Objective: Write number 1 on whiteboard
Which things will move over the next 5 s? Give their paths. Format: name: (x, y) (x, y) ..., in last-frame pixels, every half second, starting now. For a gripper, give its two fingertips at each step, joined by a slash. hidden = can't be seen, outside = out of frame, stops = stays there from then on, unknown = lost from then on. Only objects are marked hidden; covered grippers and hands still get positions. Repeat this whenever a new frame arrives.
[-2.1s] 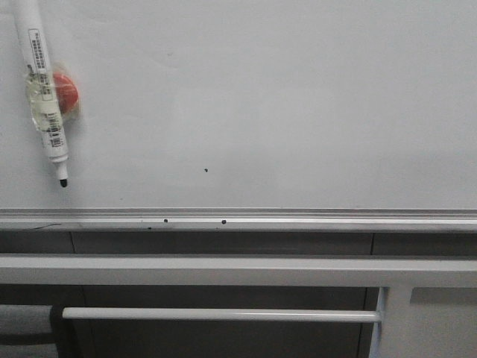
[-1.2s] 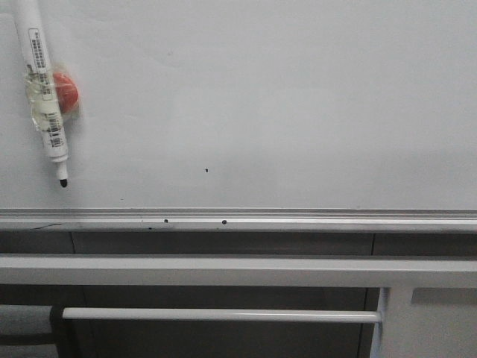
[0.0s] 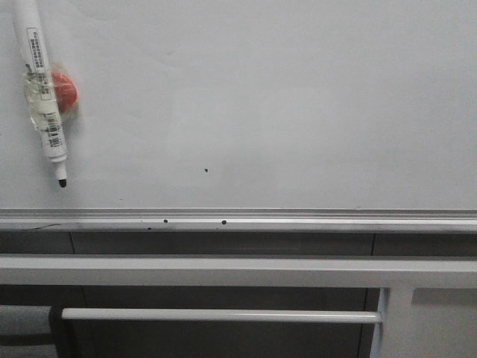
left black gripper: outside outside outside outside outside outside outside (64, 156)/(21, 149) (84, 144)/(35, 138) (98, 147)/(43, 136) (94, 142)/(62, 139)

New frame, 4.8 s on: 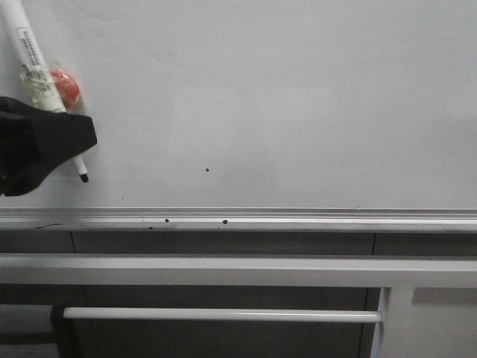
white marker with taped red magnet: (45, 87) (67, 117) (138, 178) (134, 163) (103, 161) (118, 125) (128, 123) (130, 119) (137, 98) (137, 99) (135, 107)
left black gripper: (92, 132)/(58, 128) (110, 173)/(79, 168) (158, 250)/(127, 231) (119, 241)/(98, 207) (72, 226)/(59, 182) (92, 189)/(76, 144) (99, 189)/(83, 142) (102, 184)/(86, 137) (110, 163)/(94, 116) outside outside
right black gripper: outside outside outside outside outside (248, 57)/(298, 51) (127, 72)/(185, 63) (102, 75)/(162, 66) (118, 70)/(158, 63) (130, 69)/(159, 66) (139, 69)/(162, 71)

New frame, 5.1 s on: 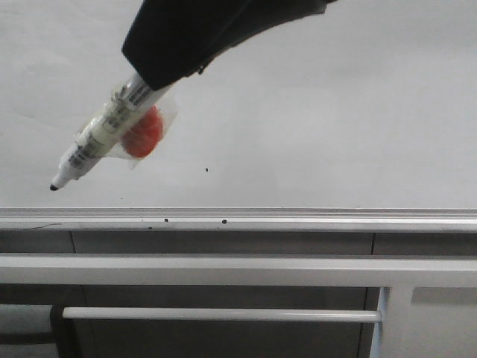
white marker with taped red magnet: (134, 108) (203, 11) (332, 118) (359, 86) (386, 54) (367, 136) (325, 183) (247, 182) (155, 146) (137, 142) (124, 135)
left black gripper: outside outside outside outside outside outside outside outside (0, 242)/(6, 149) (43, 226)/(38, 130) (70, 209)/(60, 111)
right black gripper: (141, 69)/(162, 72) outside (395, 93)/(411, 89) (415, 64)/(428, 64) (435, 34)/(445, 39) (399, 122)/(410, 122) (349, 169)/(363, 167) (279, 155)/(297, 155) (171, 109)/(189, 115) (154, 101)/(173, 107) (140, 89)/(162, 96)

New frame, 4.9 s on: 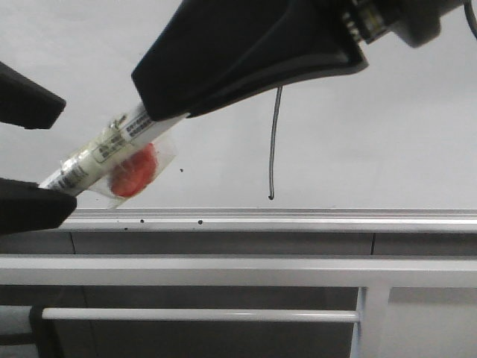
white marker with taped red magnet: (127, 140) (113, 117) (114, 110) (117, 100) (114, 86) (90, 81) (43, 81) (24, 100) (65, 167) (77, 204) (76, 166)
left black gripper: (70, 209)/(60, 111) (70, 205)/(59, 114) (68, 184)/(56, 128) (68, 176)/(53, 135) (74, 173)/(54, 137) (70, 169)/(47, 144) (40, 160)/(23, 146) (32, 168)/(17, 160) (75, 227)/(49, 220) (82, 268)/(62, 253) (82, 249)/(75, 222)
right black gripper: (144, 97)/(164, 104) (130, 65)/(158, 73) (130, 60)/(159, 67) (109, 28)/(185, 43) outside outside (474, 30)/(476, 30) (474, 41)/(476, 41) (467, 51)/(475, 48) (455, 69)/(470, 62) (449, 78)/(465, 70)

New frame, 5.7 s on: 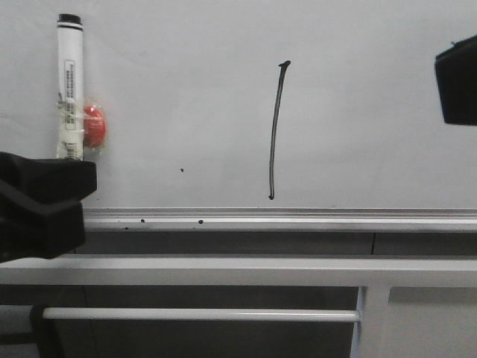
white marker with taped red magnet: (74, 113) (80, 122) (82, 126) stops
left black gripper: (81, 223)/(93, 177) (105, 222)/(106, 182) (112, 222)/(112, 184) (88, 223)/(102, 185) (39, 227)/(70, 181) outside outside outside (8, 61)/(0, 58) outside outside
right black gripper: (442, 89)/(457, 82) (443, 101)/(458, 93) (444, 106)/(459, 99) (444, 110)/(459, 102) (444, 110)/(459, 103) outside outside outside outside outside outside

